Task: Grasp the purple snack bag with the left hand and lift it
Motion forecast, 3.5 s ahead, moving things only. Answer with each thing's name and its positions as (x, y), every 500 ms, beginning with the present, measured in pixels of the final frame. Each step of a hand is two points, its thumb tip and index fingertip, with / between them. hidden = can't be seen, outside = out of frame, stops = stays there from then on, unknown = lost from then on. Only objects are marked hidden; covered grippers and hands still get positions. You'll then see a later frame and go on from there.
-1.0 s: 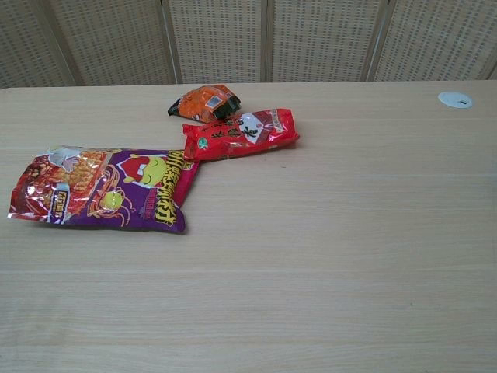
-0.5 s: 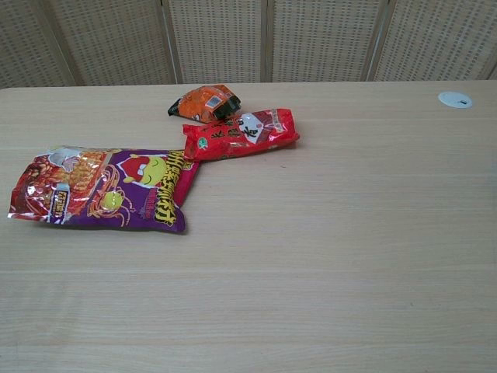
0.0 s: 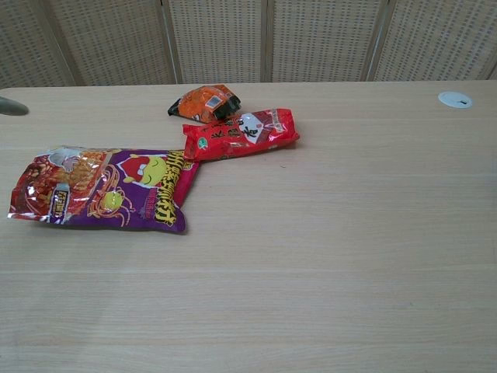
purple snack bag: (106, 188) (106, 188) (106, 188) (111, 185) (120, 183) (125, 173) (129, 149) (136, 67)
left five-fingered robot hand: (0, 179)/(27, 110) (0, 214)/(68, 145) (0, 231)/(65, 162) (36, 217)/(82, 145) (60, 211)/(98, 158) (66, 185)/(85, 147) (83, 139)/(73, 108) outside

